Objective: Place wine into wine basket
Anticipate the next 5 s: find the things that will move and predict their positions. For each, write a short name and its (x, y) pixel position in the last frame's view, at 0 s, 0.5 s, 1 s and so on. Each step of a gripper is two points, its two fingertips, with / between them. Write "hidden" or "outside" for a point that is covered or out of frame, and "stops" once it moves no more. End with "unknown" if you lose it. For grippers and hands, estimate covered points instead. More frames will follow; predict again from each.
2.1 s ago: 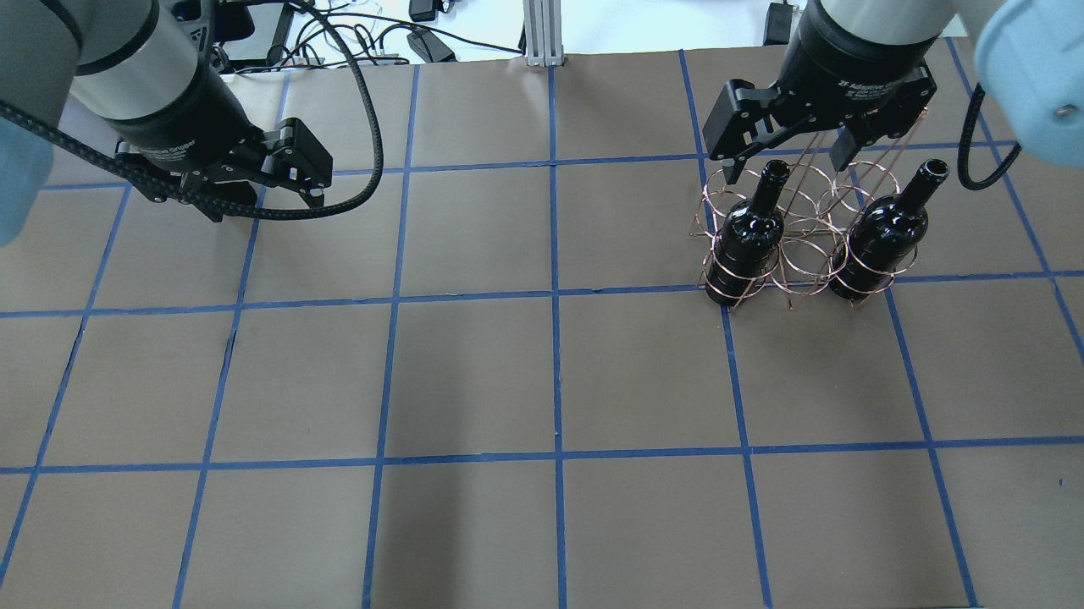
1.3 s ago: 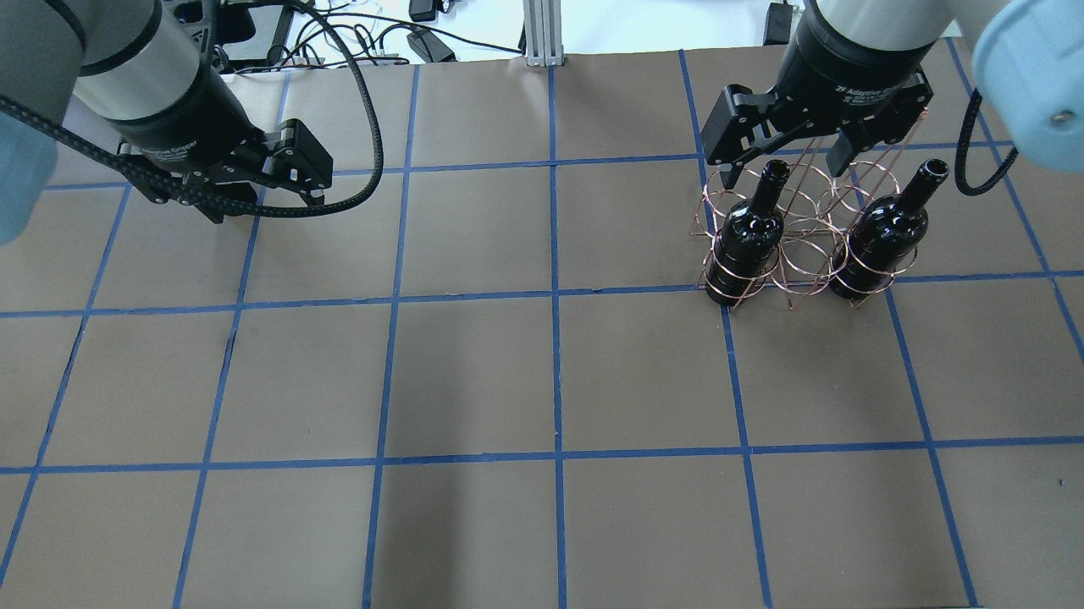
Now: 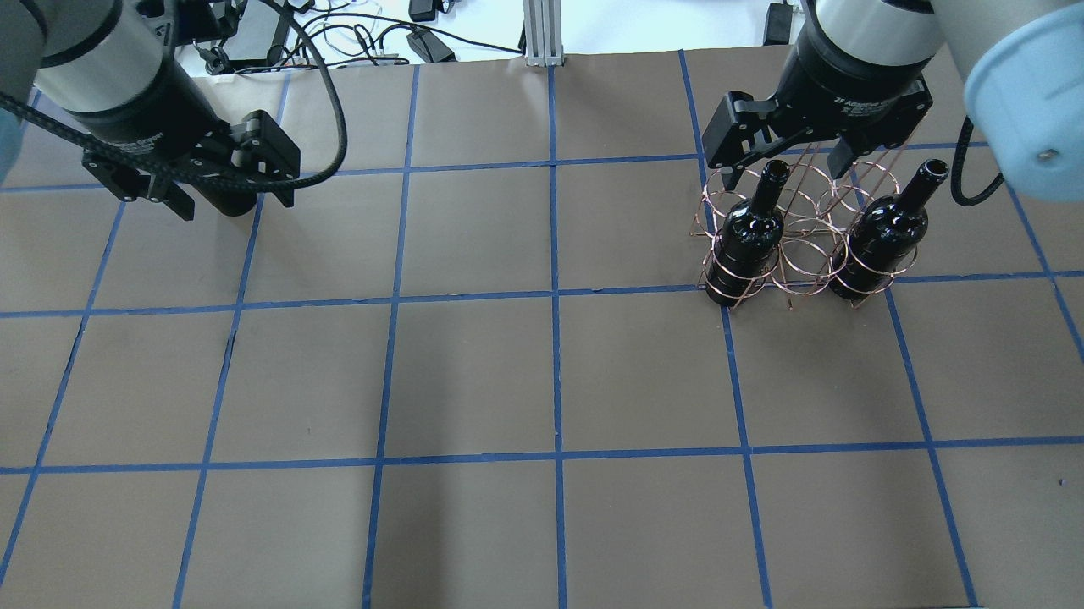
dark wine bottle: (202, 162) (202, 162) (202, 162) (202, 162) (202, 162) (202, 162) (202, 162) (217, 162) (279, 168) (417, 222) (496, 258)
robot's left gripper: (180, 205)/(270, 191) (56, 144)/(142, 136) (47, 102)/(124, 100) (101, 109)/(166, 106) (119, 110)/(180, 106) (130, 110)/(181, 106) (152, 118)/(174, 117) (156, 113)/(178, 111) (261, 124)/(284, 120) (404, 179)/(429, 173) (474, 230)/(499, 224)

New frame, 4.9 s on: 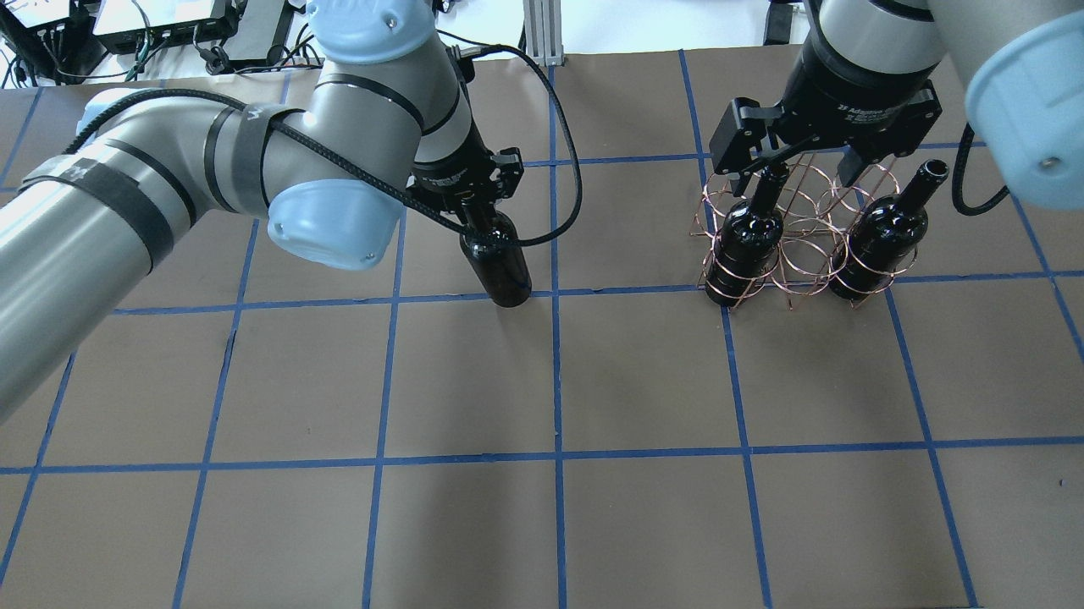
dark wine bottle: (495, 255) (502, 268) (510, 280) stops
robot's left gripper: (469, 221)/(494, 215) (473, 255)/(498, 250) (484, 253)/(509, 247) (490, 250)/(517, 244) (461, 226)/(532, 210) (346, 141)/(426, 122) (174, 114)/(260, 97) (122, 146)/(212, 128) (116, 171)/(207, 152) (114, 174)/(206, 156) (109, 178)/(203, 160)
robot's right gripper: (739, 188)/(838, 180) (739, 188)/(839, 180) (739, 188)/(839, 179) (737, 187)/(837, 179) (737, 187)/(837, 180) (715, 187)/(815, 180) (599, 221)/(697, 221) (475, 219)/(560, 224) (470, 238)/(549, 240) (472, 244)/(547, 247) (481, 241)/(555, 242)

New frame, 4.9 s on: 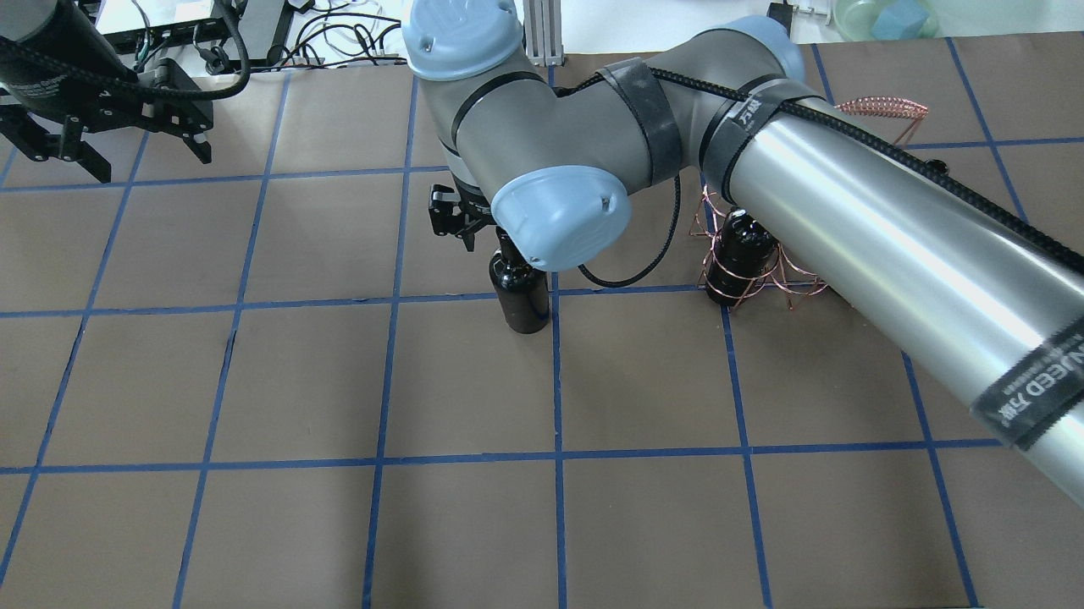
dark wine bottle: (518, 281) (518, 281) (518, 281) (518, 281) (518, 281) (518, 281) (518, 281) (518, 281) (525, 279) (533, 276) (660, 259)
robot's left gripper: (110, 176)/(203, 158) (106, 182)/(201, 164) (106, 184)/(201, 166) (106, 185)/(201, 167) (107, 189)/(202, 172) (108, 193)/(202, 175) (109, 196)/(203, 179) (109, 196)/(203, 178) (108, 196)/(202, 178) (108, 195)/(203, 178) (132, 191)/(225, 174)
robot's right gripper: (479, 243)/(554, 243) (480, 236)/(554, 236) (481, 234)/(554, 234) (486, 231)/(558, 231) (492, 237)/(560, 238) (492, 239)/(556, 240) (488, 244)/(547, 244) (493, 248)/(537, 248) (502, 253)/(530, 253) (518, 244)/(547, 245) (641, 224)/(677, 224)

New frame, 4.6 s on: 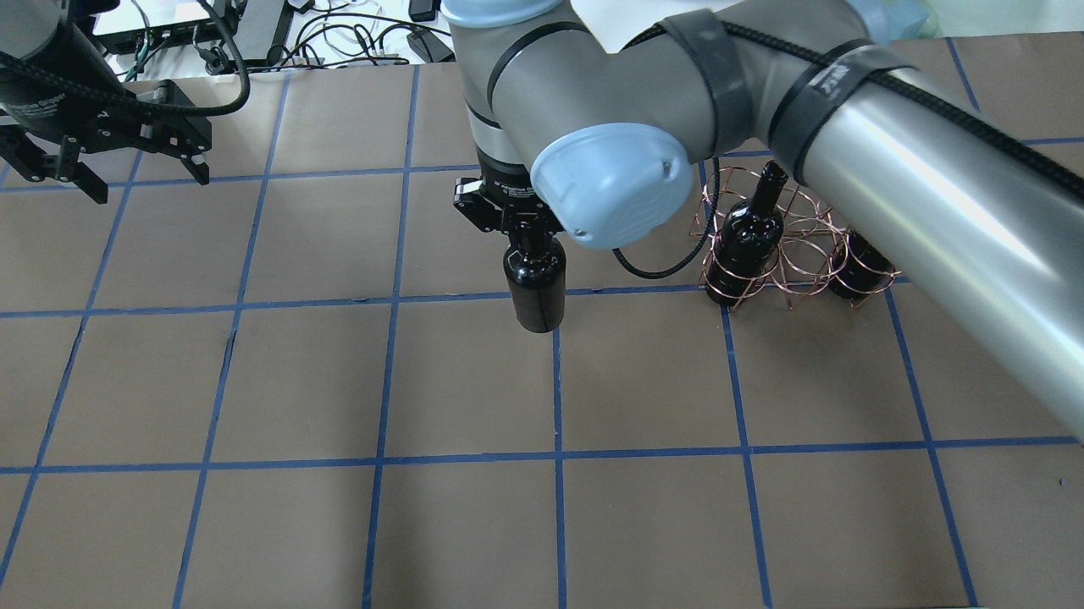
dark wine bottle: (535, 276) (697, 254) (858, 232) (894, 217) (876, 207) (858, 198) (850, 196) (848, 197) (844, 203) (839, 215) (834, 226)
robot's left gripper: (110, 195)/(204, 177) (144, 190)/(237, 174) (188, 189)/(280, 177) (190, 190)/(283, 179) (190, 192)/(283, 182) (192, 201)/(284, 190) stops
robot's right gripper: (531, 240)/(561, 241) (695, 213)/(732, 213) (886, 176)/(927, 174) (927, 149)/(964, 147) (890, 134)/(922, 134) (880, 135)/(911, 135) (877, 142)/(908, 143) (873, 141)/(903, 141) (871, 145)/(901, 146) (864, 162)/(893, 163) (857, 178)/(885, 180)

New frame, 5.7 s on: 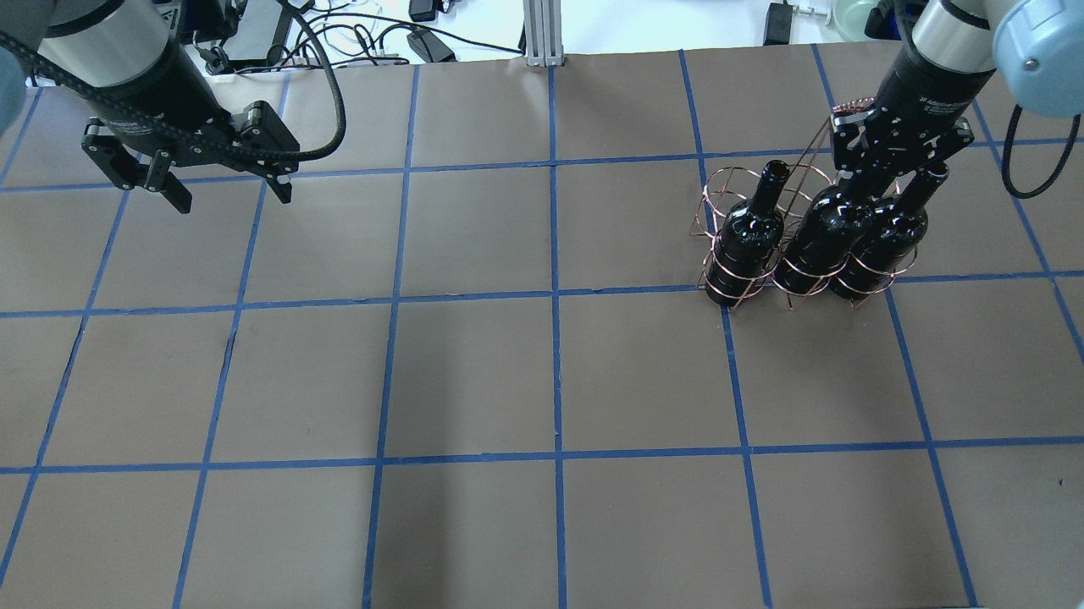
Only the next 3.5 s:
robot's left gripper: (193, 206)/(285, 196) (191, 205)/(284, 196) (191, 206)/(284, 196) (193, 206)/(285, 196) (194, 206)/(285, 196) (193, 205)/(285, 195) (207, 201)/(299, 192) (226, 198)/(318, 194)
robot's right gripper: (846, 190)/(873, 192) (833, 196)/(861, 198) (832, 202)/(859, 204) (829, 207)/(856, 209) (817, 199)/(876, 203) (824, 170)/(911, 172) (812, 175)/(913, 174) (779, 181)/(882, 181)

